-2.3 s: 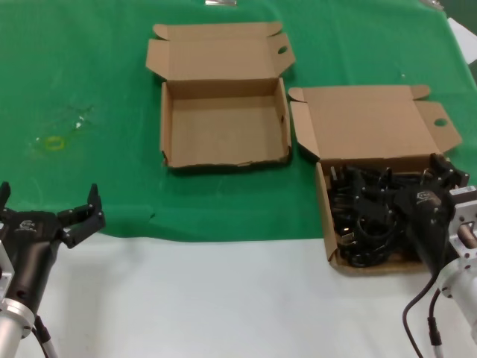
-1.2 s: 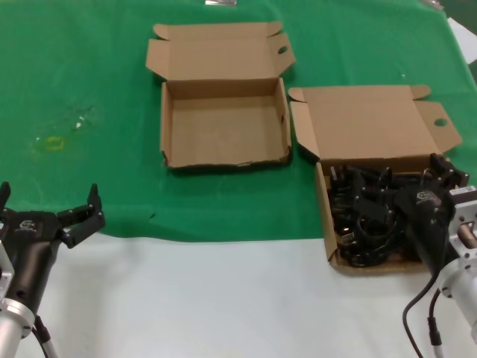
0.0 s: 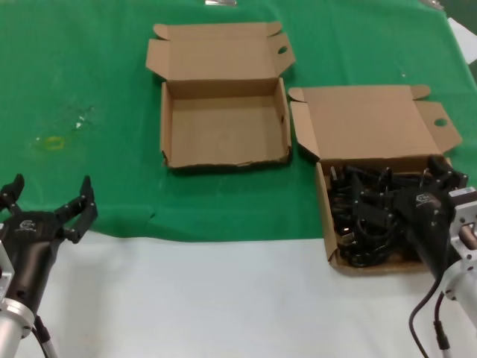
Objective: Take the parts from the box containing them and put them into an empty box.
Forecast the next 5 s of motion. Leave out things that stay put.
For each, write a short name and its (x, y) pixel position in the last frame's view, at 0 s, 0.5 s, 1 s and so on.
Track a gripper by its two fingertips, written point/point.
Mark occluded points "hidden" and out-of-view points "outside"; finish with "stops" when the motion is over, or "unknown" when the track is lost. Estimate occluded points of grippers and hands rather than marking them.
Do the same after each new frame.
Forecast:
bundled black power cord: (389, 211) (389, 211) (389, 211) (389, 211) (389, 211) (389, 211) (389, 211) (389, 208) (388, 202) (382, 190) (343, 162)
robot's left gripper: (16, 184)/(81, 183) (31, 180)/(70, 179) (45, 177)/(57, 177) stops
robot's right gripper: (357, 178)/(429, 160) (362, 167)/(433, 133) (354, 192)/(399, 131) (393, 228)/(396, 150) (424, 233)/(397, 160) (425, 237)/(392, 171) (424, 237)/(396, 179) (415, 230)/(397, 192) (408, 221)/(400, 203) (398, 198)/(394, 187) (353, 167)/(351, 156)

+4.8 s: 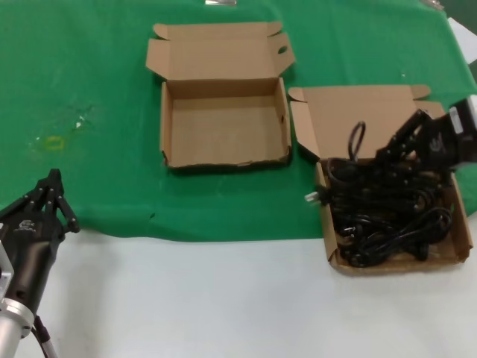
bundled black power cord: (366, 169) (309, 151) (271, 132) (258, 125) (246, 118) (233, 111) (227, 104) (226, 103) (230, 107) (232, 113) (234, 119)
robot's right gripper: (375, 177)/(372, 165) (317, 158)/(315, 147) (279, 140)/(278, 129) (261, 126)/(261, 116) (249, 120)/(249, 109) (240, 121)/(241, 110) (233, 114)/(233, 104) (228, 112)/(229, 102) (230, 110)/(231, 98) (228, 117)/(230, 92) (230, 129)/(233, 78)

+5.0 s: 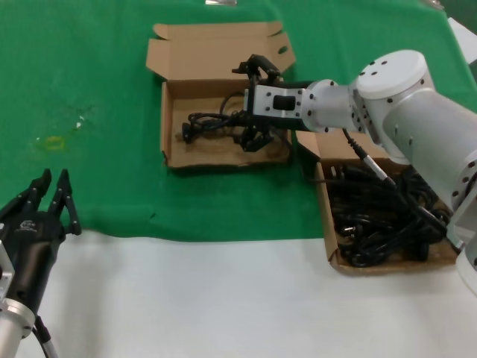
robot's left gripper: (46, 177)/(57, 177) (37, 178)/(64, 178) (16, 184)/(81, 183) (7, 188)/(88, 186) stops
robot's right gripper: (230, 130)/(234, 78) (210, 164)/(223, 103) (190, 193)/(220, 135) (203, 196)/(249, 149) (251, 188)/(309, 155) (327, 178)/(396, 160) (355, 175)/(427, 160) stops

